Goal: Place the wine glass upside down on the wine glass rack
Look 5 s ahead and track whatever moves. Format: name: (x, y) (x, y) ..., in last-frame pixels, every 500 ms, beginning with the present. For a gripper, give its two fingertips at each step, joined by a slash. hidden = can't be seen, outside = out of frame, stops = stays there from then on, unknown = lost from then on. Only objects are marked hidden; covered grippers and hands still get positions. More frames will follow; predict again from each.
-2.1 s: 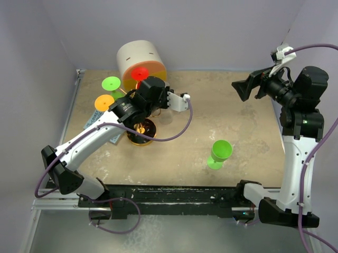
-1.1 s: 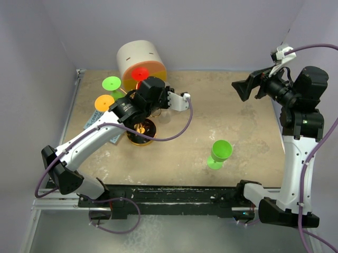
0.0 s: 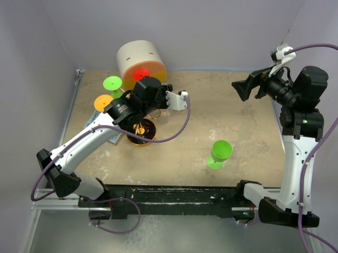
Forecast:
robot's left gripper: (161, 87)/(162, 94) (161, 85)/(162, 96) (161, 84)/(163, 97) (162, 83)/(164, 98) (161, 84)/(164, 100) (162, 86)/(165, 103) (163, 91)/(166, 112) (140, 79)/(151, 102) (131, 74)/(145, 96) (130, 71)/(145, 93) (126, 68)/(144, 88)
robot's right gripper: (233, 82)/(253, 72) (233, 82)/(253, 72) (233, 83)/(253, 73) (233, 83)/(253, 73) (233, 83)/(252, 73) (233, 84)/(252, 74) (235, 90)/(255, 77) (242, 108)/(263, 97) (249, 121)/(266, 115) (250, 125)/(260, 121) (250, 124)/(254, 123)

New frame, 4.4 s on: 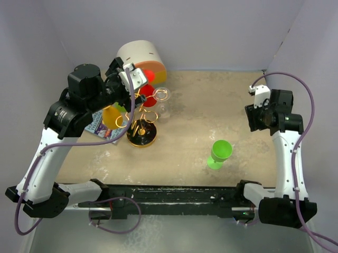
clear flute glass: hidden hidden (247, 117) (245, 111) (242, 101) (238, 90) (222, 76) (209, 71) (208, 73) (208, 74) (205, 78)
robot's left gripper: (131, 72)/(145, 94) (127, 69)/(144, 88) (126, 69)/(144, 88) (127, 70)/(144, 88) (132, 71)/(146, 89) (137, 69)/(150, 86) (150, 66)/(162, 82) (164, 70)/(176, 79) (175, 73)/(181, 77) (179, 74)/(181, 76) (181, 77)/(181, 77)
robot's right gripper: (250, 125)/(261, 121) (250, 125)/(255, 123) (252, 120)/(253, 120) (256, 103)/(256, 103) (254, 99)/(254, 99) (252, 84)/(252, 84) (239, 69)/(240, 69) (230, 65)/(230, 64) (230, 66)/(230, 66) (229, 68)/(229, 68) (227, 72)/(229, 70)

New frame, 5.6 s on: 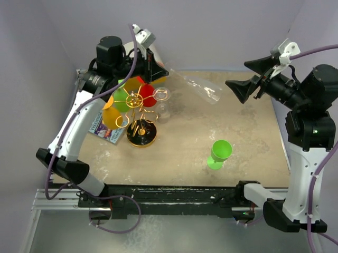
clear flute glass: (198, 85) (169, 109) (140, 131) (114, 138) (112, 133) (117, 129) (121, 130) (125, 132) (125, 136) (124, 140) (124, 139)
robot's left gripper: (169, 72)/(169, 72) (143, 86)/(143, 86) (113, 110)/(113, 110) (91, 117)/(91, 117) (95, 106)/(95, 106) (107, 103)/(107, 103) (114, 104)/(114, 104) (119, 105)/(119, 105) (120, 109)/(120, 109) (118, 116)/(118, 116) (119, 118)/(119, 119)
robot's right gripper: (227, 80)/(244, 63) (233, 83)/(254, 64) (234, 82)/(254, 67) stops

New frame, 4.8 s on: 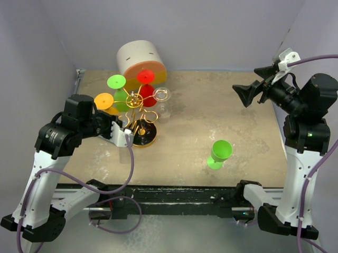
clear flute glass: (124, 142) (123, 136) (124, 132) (126, 134) stops
green plastic wine glass: (220, 154) (220, 154) (220, 154) (220, 154) (220, 154) (220, 154) (220, 154) (221, 153) (218, 128) (212, 107) (205, 86)
robot's left gripper: (119, 118)/(119, 118) (119, 119)/(119, 121) (117, 121)/(116, 126) (113, 120)/(112, 132) (109, 97)/(121, 122) (99, 82)/(118, 101) (98, 81)/(117, 99) (97, 80)/(117, 98) (102, 74)/(123, 91) (117, 70)/(134, 87) (152, 73)/(163, 85)
robot's right gripper: (234, 85)/(254, 69) (234, 85)/(254, 70) (235, 85)/(255, 70) (233, 98)/(251, 82) (225, 132)/(236, 117) (224, 147)/(231, 135) (224, 143)/(227, 138) (225, 144)/(225, 143) (227, 116)/(227, 115) (234, 78)/(234, 78) (225, 69)/(225, 69)

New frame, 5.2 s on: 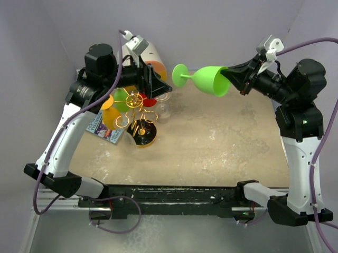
green plastic wine glass: (203, 80) (201, 82) (198, 86) (193, 92) (171, 113) (151, 130) (141, 134) (143, 128) (144, 127) (146, 127) (147, 129)
robot's left gripper: (162, 76)/(172, 87) (177, 81)/(182, 85) (179, 79)/(179, 79) (172, 78)/(172, 78) (155, 84)/(155, 84) (136, 108)/(136, 108) (134, 112)/(134, 112) (138, 106)/(138, 106) (140, 104)/(140, 104) (143, 106)/(143, 106) (144, 109)/(144, 109)
robot's right gripper: (222, 69)/(222, 69) (220, 70)/(221, 70) (220, 72)/(221, 72) (214, 88)/(221, 73) (223, 100)/(235, 78) (224, 100)/(237, 82) (224, 102)/(237, 84) stops

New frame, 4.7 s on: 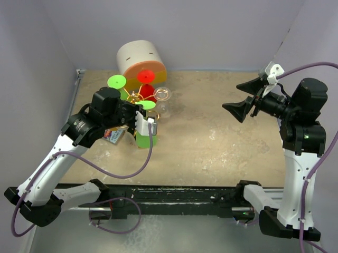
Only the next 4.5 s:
green plastic wine glass: (146, 127) (147, 130) (148, 133) (151, 130) (155, 124) stops
robot's left gripper: (143, 107)/(143, 107) (145, 110)/(145, 110) (147, 113)/(147, 114) (148, 114)/(147, 117) (147, 115)/(146, 123) (130, 101)/(135, 126) (66, 89)/(93, 97) (63, 105)/(89, 106) (62, 96)/(90, 99) (59, 100)/(88, 103)
robot's right gripper: (223, 104)/(237, 86) (223, 104)/(236, 86) (223, 104)/(236, 87) (223, 105)/(237, 87) (223, 106)/(236, 88) (236, 97)/(258, 85) (249, 92)/(274, 86) (249, 99)/(275, 94) (255, 100)/(283, 96) (257, 103)/(286, 99)

